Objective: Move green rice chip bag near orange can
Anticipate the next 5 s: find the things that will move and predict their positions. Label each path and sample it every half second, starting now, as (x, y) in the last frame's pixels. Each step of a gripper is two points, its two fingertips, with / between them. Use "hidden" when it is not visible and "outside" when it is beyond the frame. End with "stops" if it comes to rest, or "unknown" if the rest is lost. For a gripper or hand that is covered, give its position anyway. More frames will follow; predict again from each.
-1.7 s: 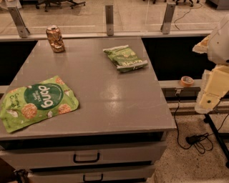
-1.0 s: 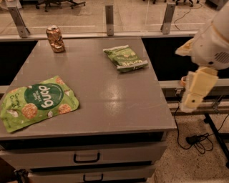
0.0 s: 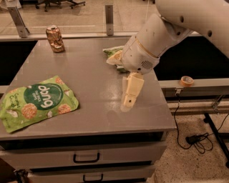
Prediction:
green dang rice chip bag: (38, 103) (38, 103) (38, 103) (38, 103) (38, 103) (30, 107) (24, 109) (21, 110) stops
robot gripper with yellow fingers: (107, 62)/(125, 110) (97, 63)/(113, 110) (87, 65)/(102, 110) (70, 69)/(82, 112) (58, 73)/(67, 114) (48, 82)/(53, 111) (47, 87)/(49, 101) (51, 84)/(53, 87) (53, 79)/(55, 82) (43, 81)/(45, 84) (31, 74)/(34, 93)

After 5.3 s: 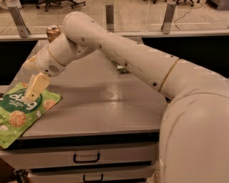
robot gripper with yellow fingers: (23, 66)/(26, 102) (21, 69)/(27, 110) (21, 81)/(27, 118) (20, 86)/(25, 118) (19, 88)/(23, 118) (24, 83)/(28, 106) (39, 66)/(41, 69) (47, 53)/(49, 56) (38, 56)/(40, 59) (21, 59)/(26, 74) (12, 66)/(25, 89)

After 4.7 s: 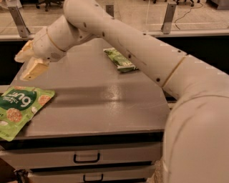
green dang rice chip bag: (18, 109) (18, 109) (18, 109) (18, 109) (17, 108) (16, 107) (17, 103) (19, 90) (24, 76) (30, 70) (47, 61)
robot gripper with yellow fingers: (15, 59)/(22, 79) (10, 70)/(27, 94) (4, 81)/(33, 109) (0, 90)/(33, 120) (0, 94)/(26, 121) (0, 96)/(23, 120) (5, 97)/(21, 113) (12, 88)/(22, 98) (20, 74)/(27, 83) (29, 68)/(35, 76) (46, 60)/(52, 67)

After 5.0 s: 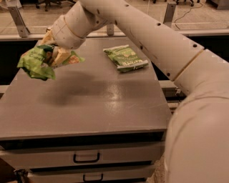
green dang rice chip bag: (47, 61) (69, 56) (82, 53) (91, 51) (94, 50) (94, 53) stops
robot gripper with yellow fingers: (46, 60)/(52, 67) (69, 54)/(74, 61) (82, 51)/(87, 57) (90, 48)/(95, 54) (92, 46)/(97, 53) (83, 31)/(101, 57) (81, 22)/(104, 59) (84, 9)/(107, 56) (88, 0)/(107, 54) (96, 0)/(113, 51) (122, 0)/(137, 38)

